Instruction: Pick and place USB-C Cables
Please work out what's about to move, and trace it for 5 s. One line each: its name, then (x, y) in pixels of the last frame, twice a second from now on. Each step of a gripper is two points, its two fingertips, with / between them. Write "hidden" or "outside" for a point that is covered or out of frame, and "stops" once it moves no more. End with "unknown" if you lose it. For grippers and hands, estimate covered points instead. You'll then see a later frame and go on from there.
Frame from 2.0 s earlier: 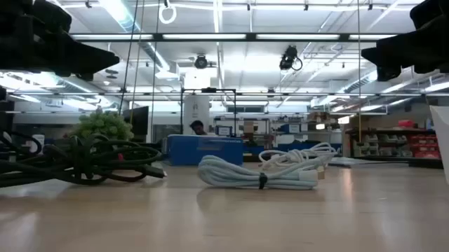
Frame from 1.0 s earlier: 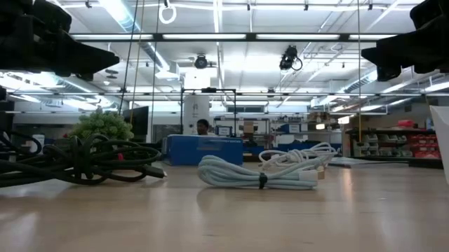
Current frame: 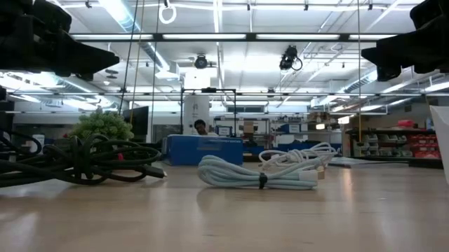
robot's left gripper: (119, 62)/(115, 59) (119, 62)/(115, 59) (119, 62)/(115, 59) (119, 62)/(115, 59) (119, 52)/(113, 45) outside (95, 53)/(81, 42) (127, 113)/(124, 110) (109, 137)/(100, 136) (119, 154)/(87, 157) (127, 160)/(102, 164)

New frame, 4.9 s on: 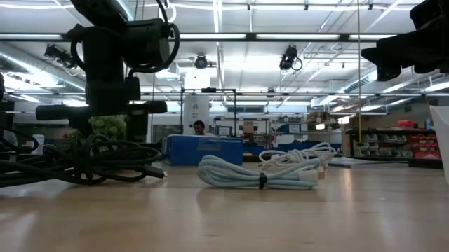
black cable with red tie: (121, 157) (120, 157) (135, 146) (186, 92) (218, 53) (270, 14) (277, 7) (283, 11) (289, 22) (292, 24) (295, 21)
robot's left gripper: (127, 160)/(100, 164) (127, 171)/(112, 173) (141, 153)/(134, 155) (197, 99)/(191, 101) (224, 60)/(216, 62) outside outside outside (294, 13)/(296, 9) (300, 9)/(301, 3) outside
robot's right gripper: (375, 46)/(361, 53) (374, 42)/(361, 51) (374, 42)/(361, 51) (374, 42)/(361, 51) (374, 43)/(361, 51) (374, 43)/(361, 51) outside/(365, 10) outside/(356, 9) outside/(314, 10) outside/(279, 1) outside

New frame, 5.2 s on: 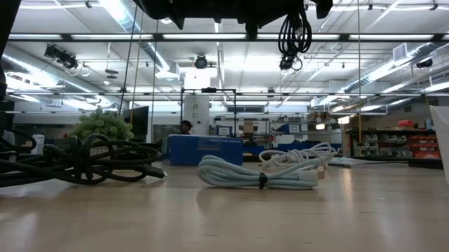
black cable with red tie: (295, 21) (340, 8) (434, 15) hidden hidden hidden hidden hidden hidden hidden hidden
robot's left gripper: (304, 1)/outside (270, 3)/outside outside outside outside outside outside outside outside outside outside
robot's right gripper: outside outside outside outside outside outside outside outside outside (410, 45)/(374, 51) (368, 62)/(344, 67)

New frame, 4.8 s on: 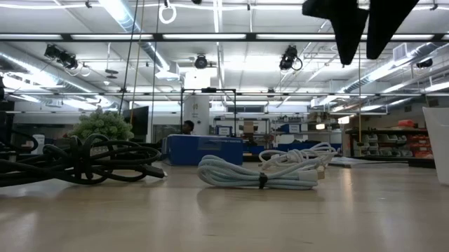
white coiled cable: (297, 157) (297, 157) (297, 157) (297, 157) (297, 157) (297, 157) (305, 144) (326, 63) hidden hidden hidden
robot's right gripper: (372, 59)/(347, 64) (331, 49)/(316, 55) (289, 65)/(283, 68) (291, 115)/(282, 114) (292, 140)/(282, 137) (304, 163)/(295, 158) (310, 144)/(308, 144) (336, 62)/(332, 63) outside outside outside

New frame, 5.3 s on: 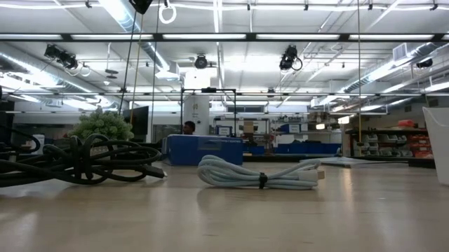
robot's right gripper: outside outside outside outside outside outside outside outside outside outside/(427, 39) outside

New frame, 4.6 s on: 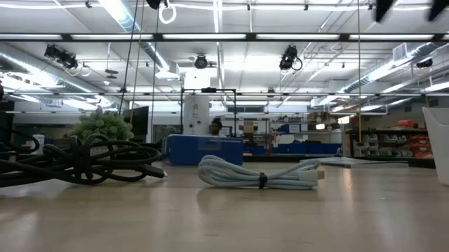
light blue cable with black tie: (258, 175) (258, 175) (258, 175) (258, 175) (258, 175) (258, 175) (278, 165) (338, 54) hidden hidden hidden
robot's left gripper: outside outside (214, 0)/outside outside outside outside outside outside outside outside outside
robot's right gripper: (426, 21)/(378, 21) outside outside (239, 9)/(238, 28) (219, 108)/(219, 116) (281, 192)/(271, 186) (290, 183)/(288, 182) (339, 54)/(335, 57) outside outside outside

